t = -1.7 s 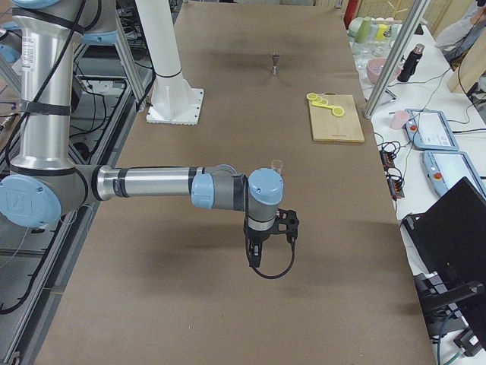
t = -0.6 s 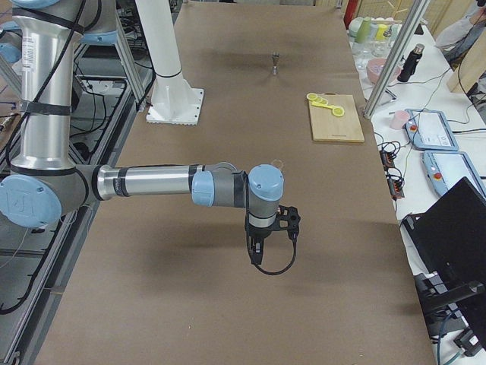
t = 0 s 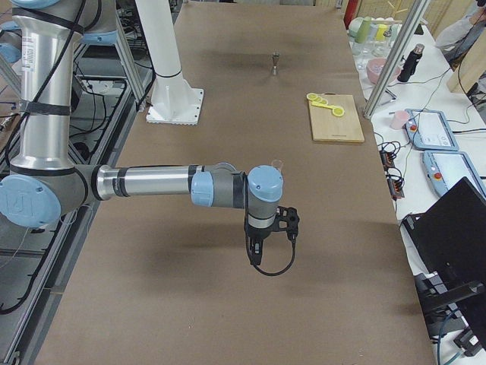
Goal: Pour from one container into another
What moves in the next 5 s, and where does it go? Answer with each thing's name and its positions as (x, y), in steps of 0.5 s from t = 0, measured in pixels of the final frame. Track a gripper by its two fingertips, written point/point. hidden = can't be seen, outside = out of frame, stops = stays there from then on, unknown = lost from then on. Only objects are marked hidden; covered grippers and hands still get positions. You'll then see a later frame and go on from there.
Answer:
robot's left gripper: outside/(268, 1) outside/(268, 1) outside/(269, 1) outside/(269, 1) outside/(269, 1) outside/(269, 1) outside outside outside outside/(288, 2) (277, 8)/(285, 13)
robot's right gripper: (255, 235)/(255, 261) (255, 236)/(254, 262) (257, 233)/(257, 259) (259, 231)/(260, 258) (260, 227)/(262, 253) (263, 219)/(268, 244) (264, 210)/(271, 234) (265, 202)/(271, 225) (265, 193)/(274, 214) (266, 191)/(277, 211) (268, 196)/(281, 216)

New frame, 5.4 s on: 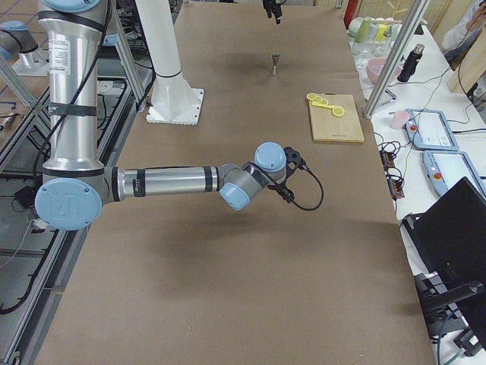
robot's left gripper: (270, 20)/(277, 25) (259, 33)/(267, 38) (255, 41)/(261, 47) (260, 49)/(265, 56) (261, 54)/(266, 62) (261, 58)/(266, 66) (265, 58)/(270, 66) (266, 60)/(271, 68) (269, 59)/(274, 67) (272, 59)/(277, 67) (274, 61)/(278, 69)
robot's right gripper: (270, 180)/(286, 197) (268, 170)/(288, 181) (266, 173)/(287, 180) (265, 180)/(286, 187) (269, 181)/(291, 186) (272, 179)/(293, 185) (276, 174)/(296, 181) (270, 169)/(290, 176) (268, 168)/(286, 175) stops

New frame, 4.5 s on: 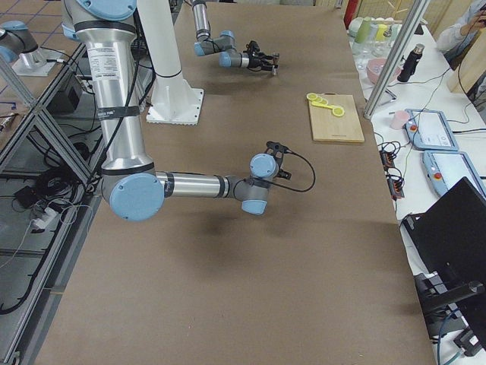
metal jigger: (275, 64) (275, 64) (275, 64) (275, 64) (277, 62) (281, 57) (286, 52) (288, 57) (287, 64) (278, 72) (269, 77)
robot's left gripper: (272, 59)/(277, 67) (274, 61)/(278, 69) (275, 62)/(279, 68) (277, 62)/(280, 67) (278, 63)/(280, 65) (282, 59)/(283, 61) (289, 53)/(290, 56) (293, 56)/(293, 58) (293, 67)/(292, 69) (284, 76)/(282, 78) (274, 81)/(272, 83)

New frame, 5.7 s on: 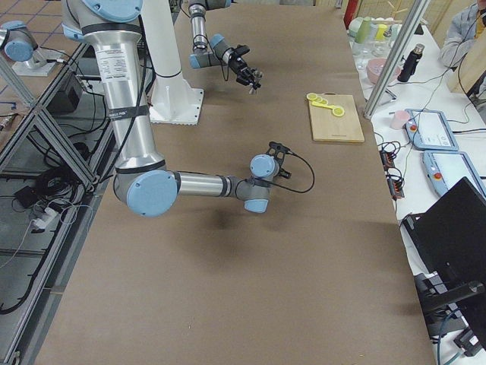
robot's left gripper: (260, 87)/(258, 89) (260, 86)/(257, 88) (262, 86)/(259, 88) (264, 87)/(261, 89) (261, 90)/(258, 92) (260, 91)/(256, 93) (261, 92)/(257, 93) (263, 91)/(259, 92) (264, 90)/(261, 92) (265, 92)/(262, 93) (266, 95)/(263, 97)
robot's right gripper: (269, 167)/(286, 174) (270, 167)/(285, 174) (270, 168)/(284, 174) (270, 168)/(284, 174) (270, 168)/(284, 174) (270, 167)/(284, 173) (270, 168)/(283, 173) (271, 168)/(282, 173) (272, 168)/(281, 172) (272, 161)/(282, 165) (272, 141)/(282, 145)

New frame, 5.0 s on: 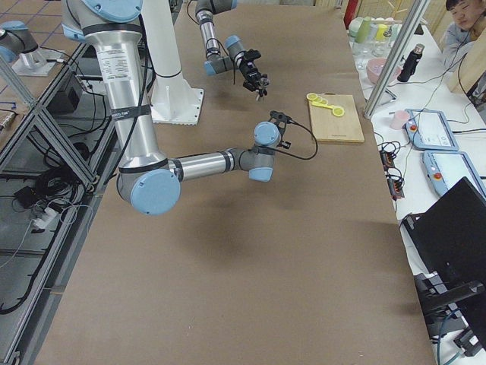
robot's right gripper: (272, 140)/(282, 143) (264, 111)/(274, 114) (260, 93)/(270, 97) (262, 95)/(273, 95) (265, 96)/(276, 95) (266, 96)/(277, 96) (265, 95)/(276, 95) (266, 94)/(276, 94) (266, 92)/(276, 92) (268, 94)/(279, 94) (273, 94)/(283, 93)

